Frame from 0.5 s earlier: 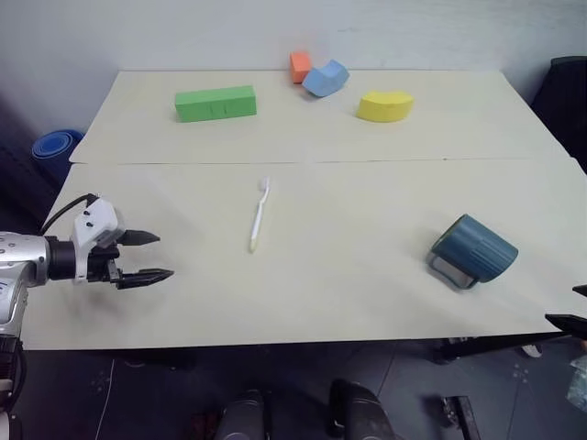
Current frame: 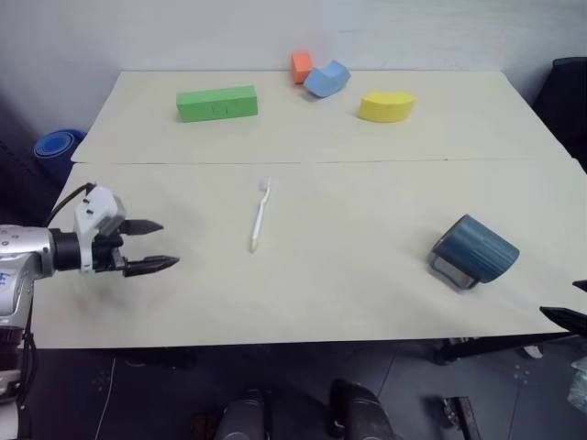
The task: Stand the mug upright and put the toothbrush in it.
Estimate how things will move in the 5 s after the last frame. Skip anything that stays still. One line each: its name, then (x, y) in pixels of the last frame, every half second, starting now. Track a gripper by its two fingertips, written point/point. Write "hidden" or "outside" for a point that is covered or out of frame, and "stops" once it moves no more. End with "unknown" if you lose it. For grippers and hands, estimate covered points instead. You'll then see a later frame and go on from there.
dark blue mug: (473, 251) (477, 248) (481, 246) (479, 247) (397, 206) (393, 206) (394, 205) (391, 199) (365, 182) (353, 191) (361, 199)
white toothbrush: (260, 214) hidden hidden hidden (249, 216) stops
left gripper: (164, 227)/(180, 259) (244, 233)/(246, 276) (323, 239)/(312, 293) (322, 236)/(312, 291) (281, 195)/(286, 245) (260, 184)/(271, 233) (289, 195)/(292, 248) (288, 191)/(292, 244) (270, 176)/(280, 224) (245, 168)/(259, 214) (251, 172)/(265, 214)
right gripper: (539, 308)/(572, 283) (482, 297)/(510, 270) (426, 285)/(449, 258) (430, 267)/(443, 254) (356, 194)/(364, 189) (352, 189)/(371, 178) (350, 224)/(361, 214) (356, 221)/(364, 212) (334, 192)/(345, 185) (315, 205)/(339, 200) (321, 237)/(352, 220)

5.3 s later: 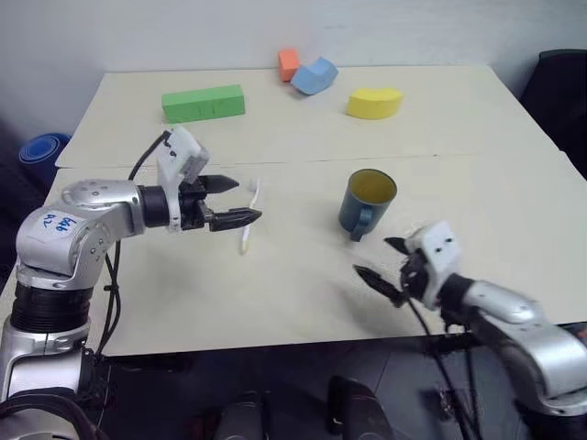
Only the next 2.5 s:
dark blue mug: (367, 203) (378, 205) (382, 206) (382, 206) (386, 206) (392, 207)
white toothbrush: (250, 215) (259, 213) (262, 213) (272, 192) (377, 102) (428, 111)
left gripper: (239, 184)/(262, 214) (264, 195)/(273, 206) (270, 199)/(274, 203) (279, 178)/(282, 182) (385, 86)/(389, 89) (434, 98)/(440, 103)
right gripper: (353, 266)/(384, 239) (375, 266)/(396, 220) (383, 261)/(403, 207) (397, 252)/(425, 206) (428, 240)/(467, 206) (452, 228)/(500, 200)

